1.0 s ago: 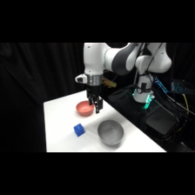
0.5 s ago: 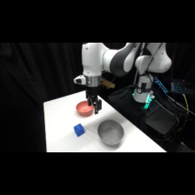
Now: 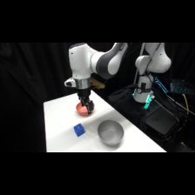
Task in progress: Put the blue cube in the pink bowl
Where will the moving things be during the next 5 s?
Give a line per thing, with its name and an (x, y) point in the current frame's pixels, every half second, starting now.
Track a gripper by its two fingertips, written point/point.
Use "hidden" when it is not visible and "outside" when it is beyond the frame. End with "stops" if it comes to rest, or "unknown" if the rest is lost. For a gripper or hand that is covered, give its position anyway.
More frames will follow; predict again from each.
blue cube: (79, 130) (79, 130) (79, 130) (79, 130) (79, 130) (79, 130) (79, 130) (78, 127) (76, 119) (81, 109) (85, 101)
gripper: (83, 106)/(89, 113) (75, 107)/(81, 114) (73, 113)/(78, 121) (75, 120)/(80, 128) (77, 124)/(82, 132) (77, 126)/(82, 134) (78, 128)/(80, 132) (77, 125)/(79, 129) (75, 117)/(78, 121) (81, 107)/(83, 111) (85, 99)/(86, 102)

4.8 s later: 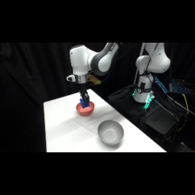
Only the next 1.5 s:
blue cube: (85, 103) (86, 99) (86, 99) (87, 105)
gripper: (84, 102)/(86, 105) (85, 97)/(86, 99) (85, 97)/(86, 99) (86, 103)/(87, 107)

